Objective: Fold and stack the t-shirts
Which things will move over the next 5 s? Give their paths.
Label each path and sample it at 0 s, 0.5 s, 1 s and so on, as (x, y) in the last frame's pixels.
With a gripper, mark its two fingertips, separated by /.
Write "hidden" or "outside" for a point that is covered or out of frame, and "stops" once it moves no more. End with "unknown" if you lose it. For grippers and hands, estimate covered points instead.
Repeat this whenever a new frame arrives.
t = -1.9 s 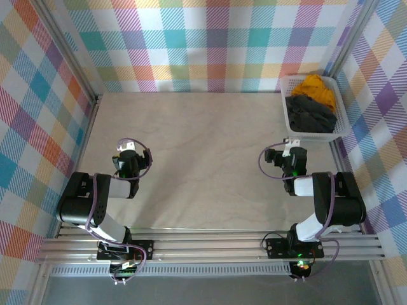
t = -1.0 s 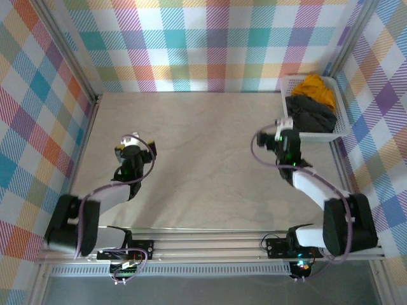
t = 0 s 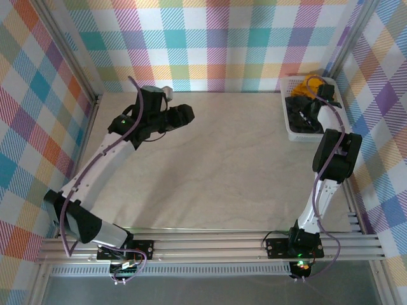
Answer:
dark grey t-shirt: (310, 114) (293, 85) (257, 97) (216, 153) (216, 153) (214, 148) (204, 129) (200, 127) (204, 139) (208, 151) (211, 155)
robot's left gripper: (179, 119)/(191, 114) (169, 120)/(182, 115) (143, 121)/(161, 113) (145, 155)/(159, 149) (165, 178)/(176, 170) (163, 153)/(163, 153) (136, 111)/(136, 111) (130, 111)/(131, 110) (148, 152)/(157, 140) (176, 186)/(184, 180) (168, 159)/(168, 159)
robot's right gripper: (305, 118)/(306, 119) (308, 72)/(309, 72) (228, 69)/(235, 70) (229, 134)/(241, 138) (262, 161)/(274, 168) (267, 149)/(267, 149) (281, 95)/(281, 95) (286, 101)/(286, 101) (270, 142)/(271, 142) (270, 144)/(270, 144) (276, 145)/(276, 145)

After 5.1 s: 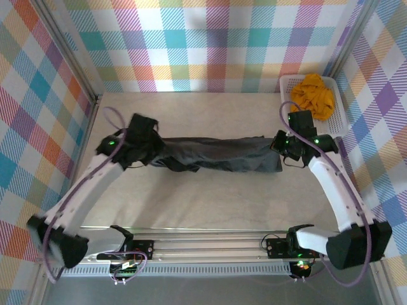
dark grey t-shirt: (211, 154) (205, 175) (206, 175) (207, 176) (206, 171) (201, 144) (197, 118) (198, 135) (197, 142) stops
robot's left gripper: (159, 147)/(159, 147) (133, 181)/(134, 181) (131, 184)/(131, 183) (133, 186)/(134, 185) (135, 188)/(135, 188) (151, 191)/(152, 191) (148, 126)/(149, 126) (150, 195)/(157, 185) (129, 174)/(137, 166) (136, 175)/(140, 171) (142, 174)/(142, 173)
robot's right gripper: (276, 145)/(276, 145) (261, 199)/(274, 206) (266, 205)/(275, 215) (263, 217)/(268, 227) (265, 218)/(266, 220) (253, 178)/(253, 178) (257, 114)/(257, 114) (268, 174)/(268, 174) (278, 168)/(278, 168) (278, 167)/(278, 167) (279, 164)/(279, 164)

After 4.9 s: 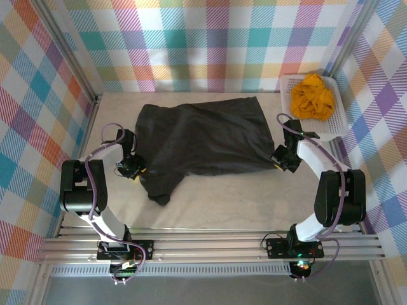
dark grey t-shirt: (197, 142) (195, 128) (196, 126) (197, 124) (196, 123) (192, 131) (182, 141) (182, 141) (189, 143) (193, 145) (193, 145)
robot's left gripper: (139, 175)/(143, 171) (138, 125)/(138, 124) (81, 62)/(81, 61) (105, 48)/(105, 47) (78, 28)/(78, 27) (125, 144)/(128, 128) (129, 171)/(135, 160) (133, 174)/(138, 163) (129, 179)/(136, 168) (125, 188)/(130, 179) (141, 218)/(149, 209)
robot's right gripper: (279, 166)/(279, 166) (280, 125)/(280, 125) (314, 75)/(314, 75) (291, 52)/(291, 52) (307, 22)/(307, 22) (287, 139)/(293, 148) (260, 155)/(266, 159) (246, 151)/(249, 153) (272, 159)/(274, 161) (275, 149)/(279, 152) (274, 170)/(279, 174)

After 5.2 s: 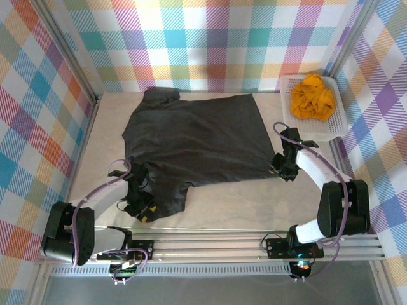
dark grey t-shirt: (193, 145) (194, 144) (194, 145) (195, 147) (197, 147) (197, 143) (196, 138) stops
robot's left gripper: (147, 218)/(153, 212) (160, 202)/(161, 202) (161, 205)/(161, 205) (160, 201)/(160, 201) (157, 172)/(157, 171) (149, 139)/(149, 139) (142, 130)/(142, 129) (140, 127)/(142, 124) (121, 163)/(130, 148) (127, 175)/(130, 164) (128, 170)/(128, 170)
robot's right gripper: (274, 172)/(280, 176) (278, 174)/(284, 179) (277, 172)/(278, 172) (280, 173)/(280, 173) (279, 176)/(279, 176) (275, 148)/(275, 148) (275, 145)/(276, 145) (270, 137)/(270, 137) (269, 146)/(278, 153) (270, 156)/(278, 165) (271, 160)/(272, 161)

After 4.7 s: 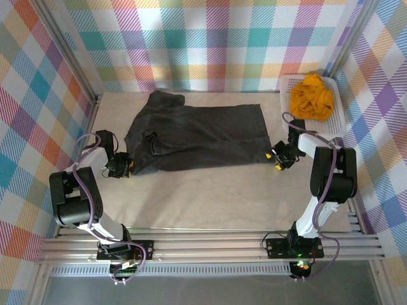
dark grey t-shirt: (196, 136) (195, 136) (197, 147) (199, 159) (200, 161) (200, 161) (200, 161) (200, 160) (200, 160) (199, 161) (194, 168)
robot's left gripper: (130, 173)/(131, 167) (122, 168)/(122, 168) (117, 188)/(117, 188) (117, 185)/(128, 172) (149, 191)/(159, 179) (158, 176)/(159, 175) (169, 161)/(169, 160) (175, 155)/(176, 155) (171, 162)/(185, 154) (140, 189)/(144, 184) (129, 200)/(132, 195)
robot's right gripper: (269, 157)/(276, 165) (273, 160)/(273, 160) (280, 179)/(280, 179) (276, 176)/(287, 186) (239, 160)/(251, 167) (239, 160)/(251, 166) (240, 160)/(250, 166) (241, 161)/(251, 166) (244, 164)/(253, 169) (255, 176)/(259, 178) (249, 188)/(255, 190)

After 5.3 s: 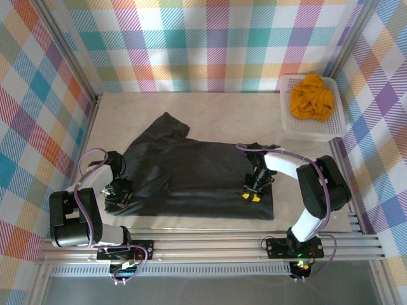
dark grey t-shirt: (189, 176) (189, 176) (189, 176) (189, 176) (189, 176) (189, 176) (189, 176) (190, 179) (190, 185) (191, 190) (191, 191)
robot's left gripper: (124, 204)/(127, 199) (126, 148)/(137, 139) (146, 118)/(159, 113) (154, 115)/(167, 111) (161, 115)/(166, 114) (161, 117)/(161, 117) (160, 114)/(161, 114) (153, 122)/(153, 122) (131, 151)/(131, 150) (125, 186)/(126, 185) (125, 195)/(126, 194)
robot's right gripper: (248, 198)/(253, 200) (244, 158)/(255, 162) (243, 127)/(253, 133) (244, 133)/(253, 139) (245, 134)/(253, 140) (259, 141)/(267, 146) (263, 145)/(266, 147) (264, 143)/(264, 143) (265, 158)/(265, 158) (269, 178)/(269, 178) (270, 181)/(276, 185)

